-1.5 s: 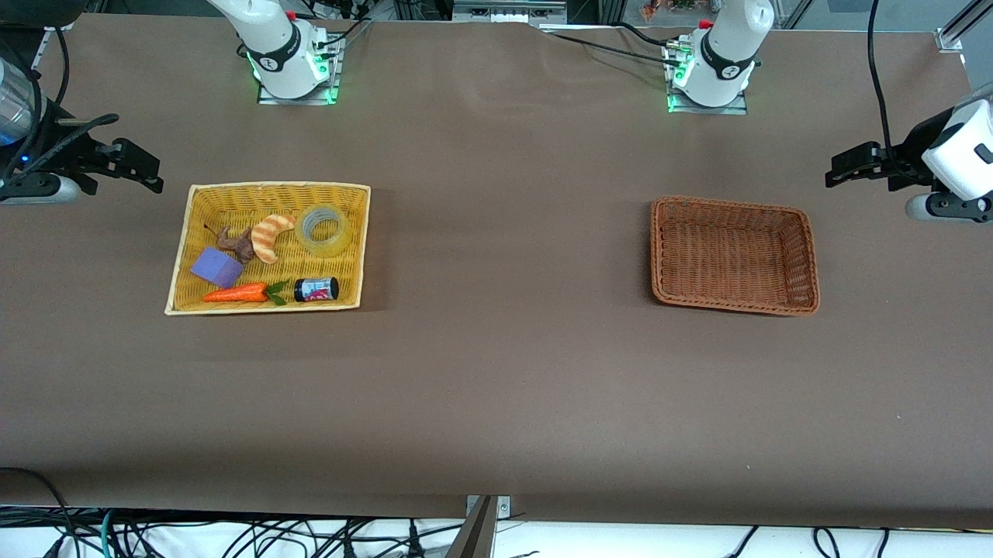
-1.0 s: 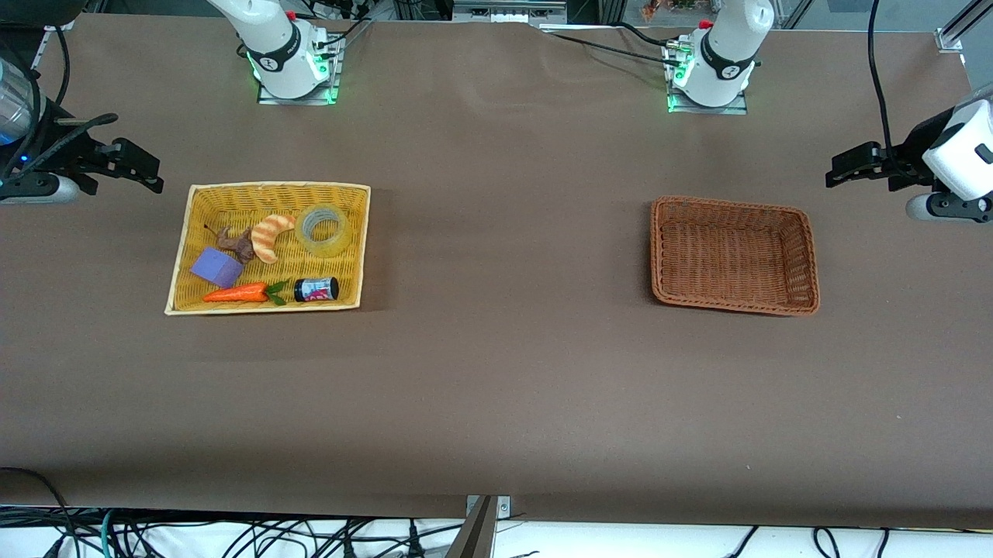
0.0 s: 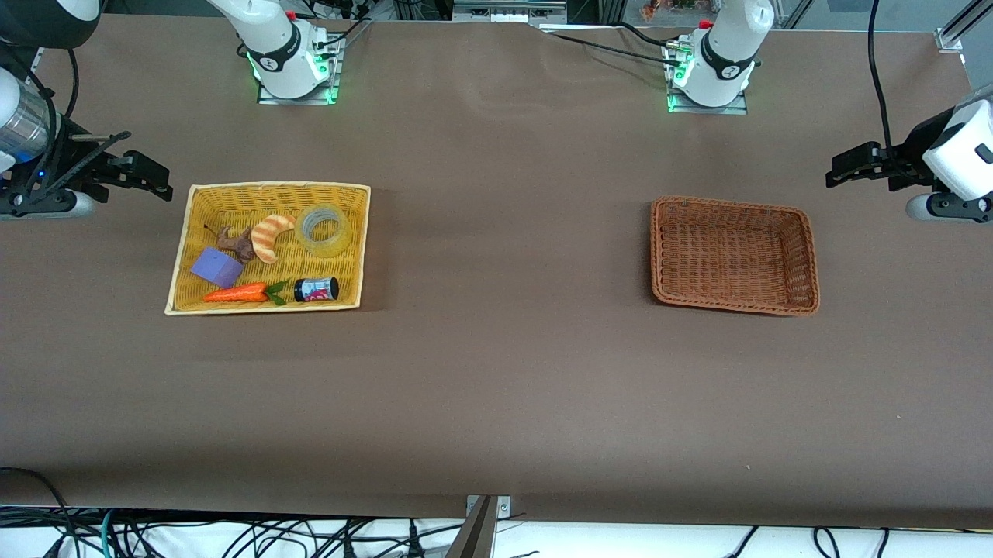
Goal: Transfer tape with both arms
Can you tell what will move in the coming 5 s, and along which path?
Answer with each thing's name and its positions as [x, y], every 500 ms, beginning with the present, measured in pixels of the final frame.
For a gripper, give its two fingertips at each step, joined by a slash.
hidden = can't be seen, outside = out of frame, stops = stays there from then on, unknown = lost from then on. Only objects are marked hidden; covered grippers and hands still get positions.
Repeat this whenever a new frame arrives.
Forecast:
yellowish tape roll: [323, 229] [323, 229] [323, 229] [323, 229] [323, 229] [323, 230] [328, 228] [344, 215] [445, 219] [547, 223] [578, 225]
robot's left gripper: [829, 180]/[887, 184] [829, 180]/[887, 184] [831, 181]/[889, 184] [831, 182]/[888, 186] [828, 185]/[885, 189] [822, 190]/[878, 193] [822, 212]/[879, 216] [792, 257]/[843, 260] [772, 286]/[818, 287] [716, 290]/[760, 290] [676, 282]/[718, 280]
robot's right gripper: [109, 196]/[168, 195] [111, 196]/[169, 195] [129, 191]/[185, 189] [221, 221]/[268, 206] [282, 244]/[318, 221] [303, 250]/[324, 236] [299, 246]/[307, 240] [314, 223]/[324, 218] [465, 228]/[475, 226] [547, 227]/[558, 226] [509, 239]/[547, 238]

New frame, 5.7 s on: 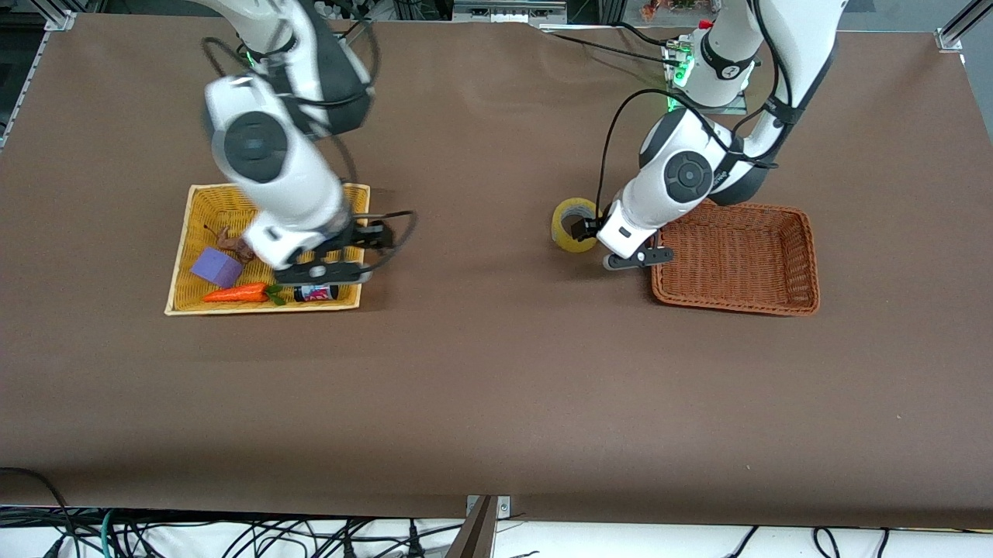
yellowish tape roll: [576, 225] [576, 225] [576, 225] [576, 225] [609, 226] [671, 229] [734, 233] [733, 250] [721, 260] stops
robot's left gripper: [579, 235]/[618, 231] [576, 223]/[615, 220] [574, 218]/[613, 217] [573, 223]/[608, 221] [589, 234]/[597, 233] [614, 227]/[625, 226] [754, 241]/[766, 243] [748, 257]/[759, 261] [737, 269]/[747, 273] [733, 276]/[748, 281] [754, 255]/[802, 268]
robot's right gripper: [322, 253]/[373, 252] [136, 212]/[197, 210] [99, 194]/[159, 196] [98, 199]/[158, 201] [99, 198]/[159, 199] [101, 195]/[161, 197] [103, 192]/[163, 194] stops

